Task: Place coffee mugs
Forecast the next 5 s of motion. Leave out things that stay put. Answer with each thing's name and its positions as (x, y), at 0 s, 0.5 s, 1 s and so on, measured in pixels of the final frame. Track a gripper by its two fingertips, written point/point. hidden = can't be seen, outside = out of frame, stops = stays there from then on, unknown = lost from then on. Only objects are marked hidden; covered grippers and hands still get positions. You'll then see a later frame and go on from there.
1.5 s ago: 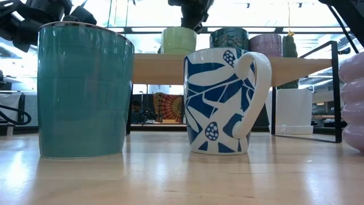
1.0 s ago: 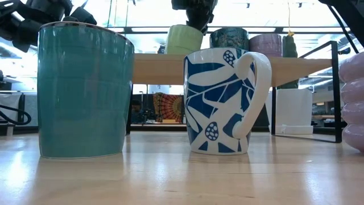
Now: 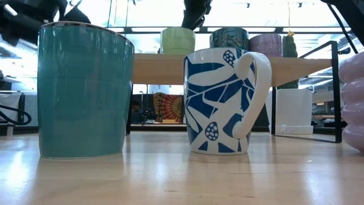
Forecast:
light green mug: (177, 43) (177, 43) (177, 43) (177, 43) (177, 43) (178, 43) (185, 43) (188, 44) (192, 44) stops
robot's left gripper: (115, 66)/(113, 63) (129, 43)/(127, 38) (139, 45)/(137, 40) (144, 45)/(142, 36) (154, 51)/(155, 42) (165, 60)/(165, 51) (173, 63)/(174, 56) (176, 56)/(177, 48) (180, 60)/(182, 53) (176, 54)/(179, 48) (149, 50)/(148, 42)
robot's right gripper: (182, 32)/(182, 36) (181, 32)/(181, 36) (180, 31)/(180, 35) (180, 31)/(180, 34) (179, 30)/(179, 34) (178, 29)/(178, 33) (180, 30)/(180, 34) (185, 35)/(185, 38) (191, 37)/(191, 40) (191, 31)/(191, 34) (193, 12)/(193, 15)

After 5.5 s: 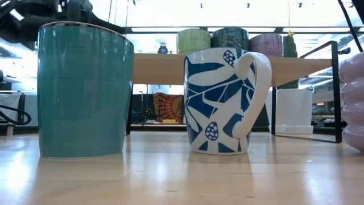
robot's left gripper: (130, 43)/(128, 35) (122, 47)/(119, 38) (119, 49)/(112, 38) (97, 69)/(86, 53) (36, 77)/(24, 42) (2, 56)/outside outside outside outside outside outside
robot's right gripper: outside outside outside outside/(229, 4) outside/(231, 1) (226, 3)/(221, 7) (225, 3)/(220, 8) (224, 2)/(219, 6) (224, 7)/(220, 11) outside outside

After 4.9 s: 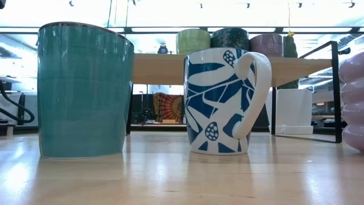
light blue faceted mug: hidden hidden hidden hidden hidden (1, 65) (3, 20) hidden (117, 1) (167, 2) (179, 12)
robot's left gripper: outside outside outside outside outside outside outside outside outside outside (185, 18)/(183, 18)

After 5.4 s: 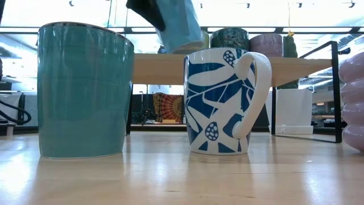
light blue faceted mug: (179, 22) (168, 25) (172, 27) (177, 29) stops
robot's left gripper: (167, 35)/(165, 35) (157, 41)/(153, 41) (164, 41)/(153, 41) (172, 35)/(159, 38) (172, 20)/(160, 21) (167, 6)/(157, 5) (137, 2)/outside (119, 17)/(112, 11) (114, 34)/(107, 32) (112, 45)/(105, 44) (105, 43)/(98, 42)

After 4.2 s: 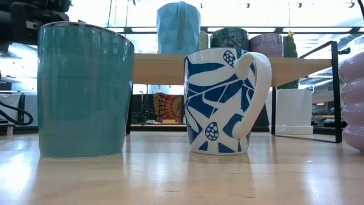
robot's left gripper: (112, 42)/(105, 41) (110, 46)/(103, 45) (101, 44)/(93, 41) (100, 45)/(93, 42) (102, 46)/(95, 43) (101, 50)/(95, 48) stops
robot's right gripper: outside outside outside outside outside outside outside/(175, 6) outside/(166, 6) outside/(160, 11) (166, 14)/(171, 23) (171, 18)/(174, 24)

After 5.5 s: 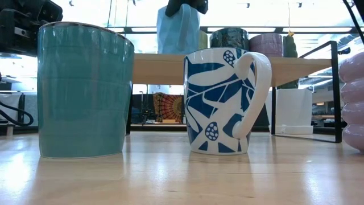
light blue faceted mug: (178, 31) (200, 31) (221, 31) (240, 25) (269, 27) (281, 33) (284, 35) stops
robot's left gripper: (101, 53)/(94, 50) (101, 53)/(94, 51) (101, 53)/(94, 51) (101, 53)/(94, 51) (101, 54)/(94, 51) (101, 53)/(94, 51) (101, 53)/(94, 52) (101, 53)/(94, 52) (101, 54)/(94, 52) (103, 43)/(97, 40) (81, 4)/outside
robot's right gripper: (169, 17)/(170, 19) (183, 13)/(184, 15) (215, 20)/(215, 21) (237, 7)/(237, 9) (262, 11)/(262, 13) (279, 25)/(279, 26) (281, 25)/(280, 27) (284, 27)/(284, 33) (276, 10)/(276, 20) outside outside

